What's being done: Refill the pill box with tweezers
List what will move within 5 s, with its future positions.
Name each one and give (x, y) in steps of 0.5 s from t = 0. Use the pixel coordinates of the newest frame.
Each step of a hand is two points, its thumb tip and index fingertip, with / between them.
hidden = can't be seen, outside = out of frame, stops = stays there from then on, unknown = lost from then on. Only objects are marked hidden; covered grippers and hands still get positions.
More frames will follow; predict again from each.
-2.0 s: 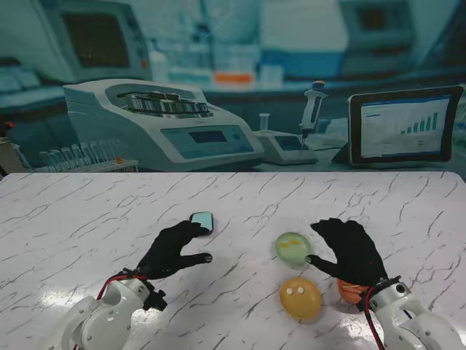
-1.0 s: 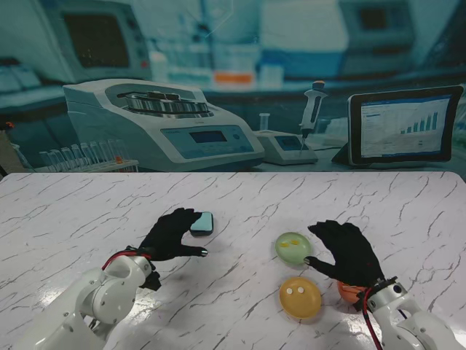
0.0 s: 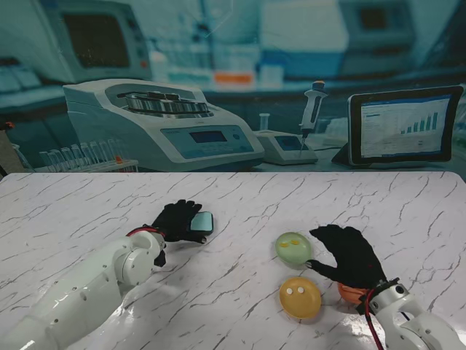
pill box with light blue lid: (202, 223) (202, 223) (202, 223) (202, 224) (201, 224) (205, 230) (214, 239) (227, 254) (232, 259) (238, 263) (239, 269)
left black-gloved robot hand: (205, 240)/(200, 206) (207, 240)/(204, 208) (207, 240)/(203, 209) (204, 241)/(203, 208) (202, 242)/(202, 207) (205, 249)/(207, 212) (212, 259)/(216, 219) (227, 276)/(229, 234) (234, 281)/(232, 241) (240, 284)/(238, 246) (243, 289)/(241, 249)
right black-gloved robot hand: (307, 264)/(311, 232) (309, 265)/(314, 233) (310, 265)/(314, 234) (309, 265)/(312, 235) (308, 265)/(312, 236) (309, 266)/(312, 236) (310, 267)/(313, 236) (315, 269)/(318, 237) stops

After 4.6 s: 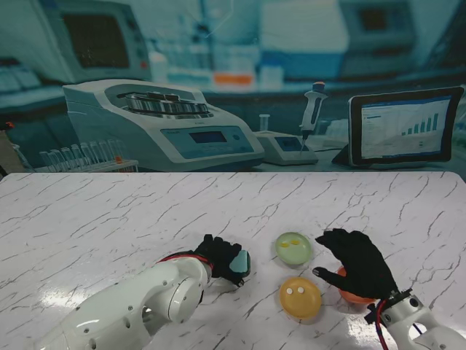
left black-gloved robot hand: (241, 284)/(240, 247) (244, 290)/(241, 249) (225, 287)/(221, 243) (224, 292)/(222, 248) (226, 293)/(226, 253) (227, 291)/(229, 255) stops
right black-gloved robot hand: (315, 271)/(317, 240) (315, 272)/(317, 241) (315, 273)/(317, 241) (311, 274)/(313, 243) (309, 275)/(311, 244) (306, 271)/(309, 244) (296, 258)/(299, 247) (271, 254)/(274, 255) (257, 259)/(260, 261) (253, 260)/(255, 262) (248, 262)/(251, 263)

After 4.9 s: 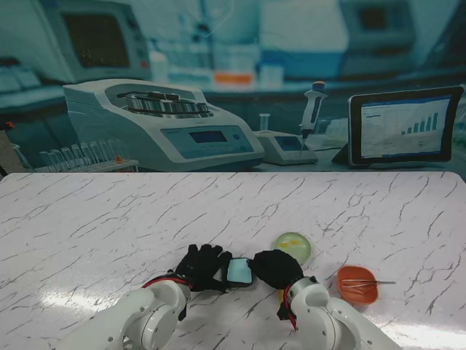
left black-gloved robot hand: (227, 291)/(230, 255) (227, 291)/(230, 255) (227, 290)/(230, 255) (227, 290)/(230, 254) (227, 290)/(230, 254) (228, 289)/(230, 254) (228, 289)/(230, 254) (228, 289)/(229, 254) (228, 289)/(229, 254) (221, 284)/(220, 250) (212, 272)/(208, 237)
right black-gloved robot hand: (248, 262)/(251, 263) (247, 261)/(250, 262) (245, 259)/(248, 259) (243, 256)/(247, 257) (239, 253)/(243, 254) (233, 250)/(237, 252) (229, 250)/(233, 252) (227, 250)/(230, 252) (225, 250)/(228, 252) (239, 249)/(242, 246) (278, 251)/(279, 236)

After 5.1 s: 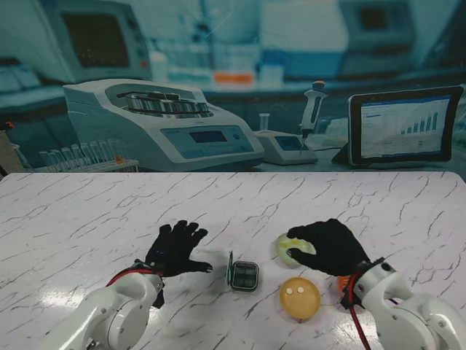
left black-gloved robot hand: (210, 268)/(205, 233) (207, 271)/(199, 233) (210, 275)/(202, 239) (216, 273)/(205, 241) (218, 272)/(207, 244) (219, 273)/(208, 245) (219, 273)/(209, 246) (218, 271)/(208, 246) stops
right black-gloved robot hand: (288, 252)/(289, 235) (331, 273)/(328, 246) (355, 289)/(352, 262) (363, 292)/(357, 267) (362, 292)/(353, 272) (368, 294)/(359, 274) (368, 294)/(358, 275) (365, 295)/(356, 277) (365, 294)/(355, 277) (365, 293)/(355, 278) (364, 290)/(356, 278)

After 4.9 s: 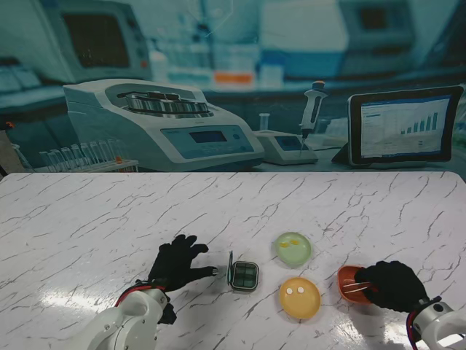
metal tweezers: (368, 285) (368, 284) (370, 281) (372, 277) (366, 277) (347, 284) (330, 288) (322, 287) (315, 287) stops
left black-gloved robot hand: (216, 271)/(207, 249) (216, 273)/(207, 250) (216, 274)/(206, 251) (215, 274)/(206, 252) (213, 272)/(204, 250) (209, 269)/(200, 247) (207, 269)/(198, 247) (205, 271)/(197, 249) stops
right black-gloved robot hand: (363, 290)/(356, 279) (365, 289)/(358, 277) (370, 286)/(363, 274) (374, 283)/(368, 270) (368, 283)/(361, 271) (345, 289)/(339, 277) (327, 293)/(321, 281) (319, 291)/(313, 279) (313, 289)/(306, 278) stops

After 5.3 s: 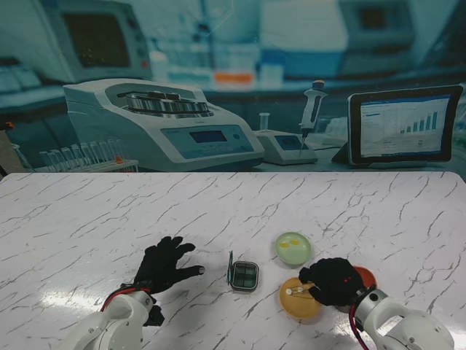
metal tweezers: (312, 287) (310, 288) (309, 288) (310, 286) (312, 282) (292, 277) (277, 273) (273, 270) (275, 269) (288, 271) (312, 276)
round white pill: (289, 292) (288, 293) (287, 295) (288, 293) (290, 289) (270, 285) (255, 280) (251, 278) (251, 281) stops
right black-gloved robot hand: (310, 290)/(302, 279) (308, 292)/(301, 281) (307, 292)/(299, 281) (308, 290)/(301, 279) (310, 287)/(304, 276) (290, 282)/(284, 270) (274, 277)/(269, 265) (270, 275)/(265, 263) (272, 274)/(267, 262) (286, 276)/(282, 263) (310, 281)/(306, 268)

